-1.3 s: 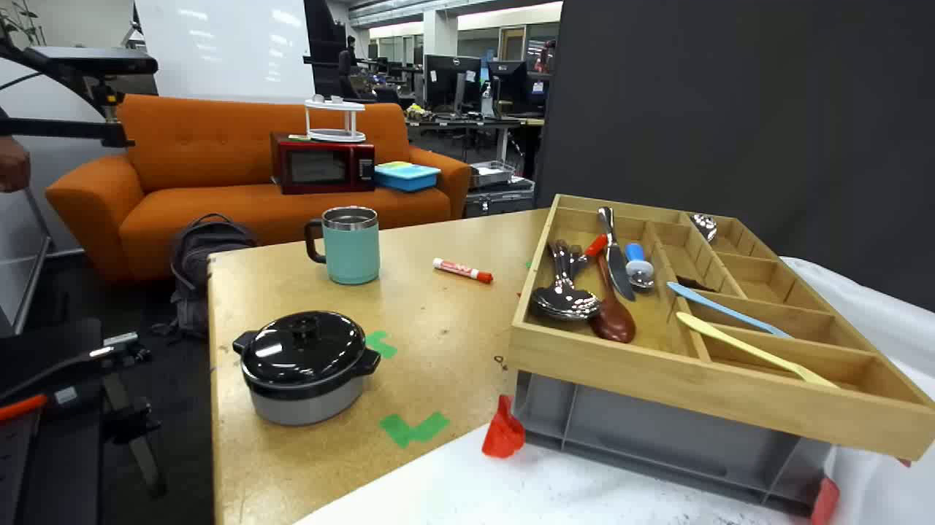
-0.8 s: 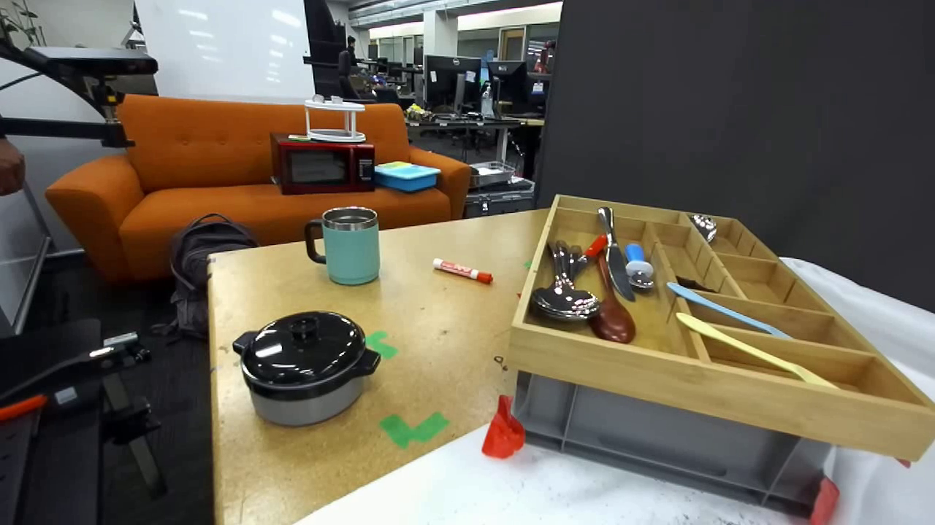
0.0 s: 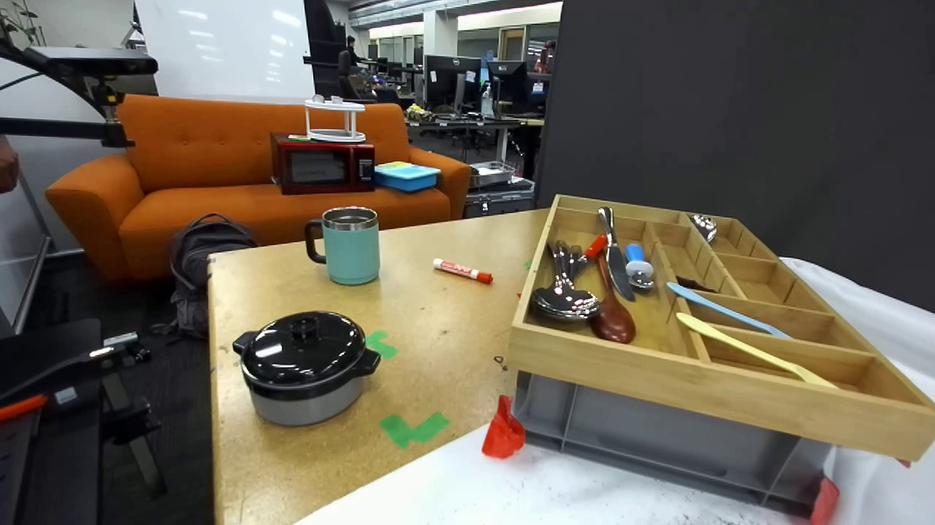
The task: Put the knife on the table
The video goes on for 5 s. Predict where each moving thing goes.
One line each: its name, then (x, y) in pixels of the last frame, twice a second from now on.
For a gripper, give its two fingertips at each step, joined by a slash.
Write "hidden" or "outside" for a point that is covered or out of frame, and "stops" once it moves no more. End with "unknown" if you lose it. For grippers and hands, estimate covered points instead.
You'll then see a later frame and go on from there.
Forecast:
black two-finger gripper: outside outside outside outside (510, 79)/(602, 71) (508, 79)/(599, 71) (514, 95)/(599, 89) (528, 125)/(602, 126) (570, 165)/(641, 162) (582, 191)/(652, 193) (589, 213)/(657, 217)

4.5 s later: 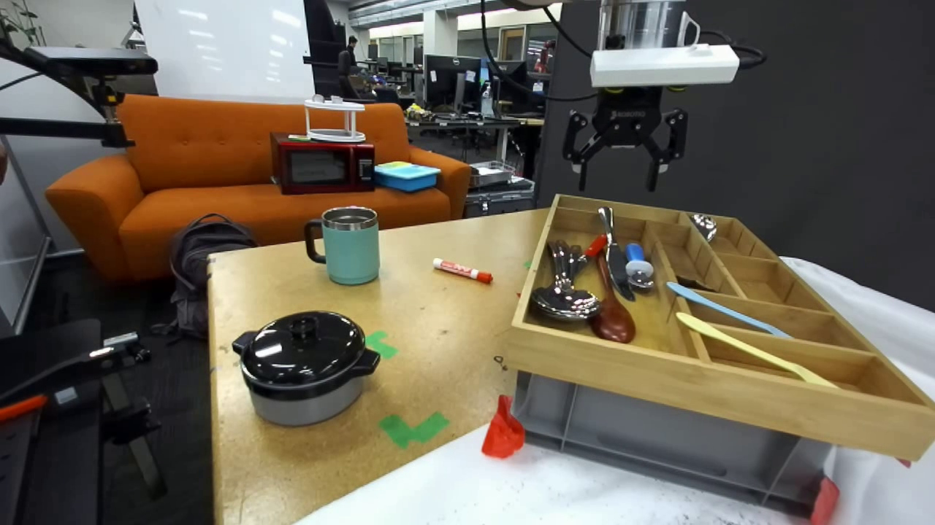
silver table knife: (615, 257) (615, 257) (615, 257) (615, 257) (617, 257) (620, 235) (604, 160) (540, 145) (483, 190) (465, 253) (453, 312)
black two-finger gripper: (581, 190)/(652, 191) (588, 211)/(657, 216) (579, 225)/(644, 232) (584, 232)/(630, 237) (605, 230)/(617, 232) (606, 209)/(618, 210) (593, 146)/(604, 147) (532, 138)/(544, 140) (482, 177)/(493, 179) (466, 229)/(478, 231) (457, 274)/(472, 278)

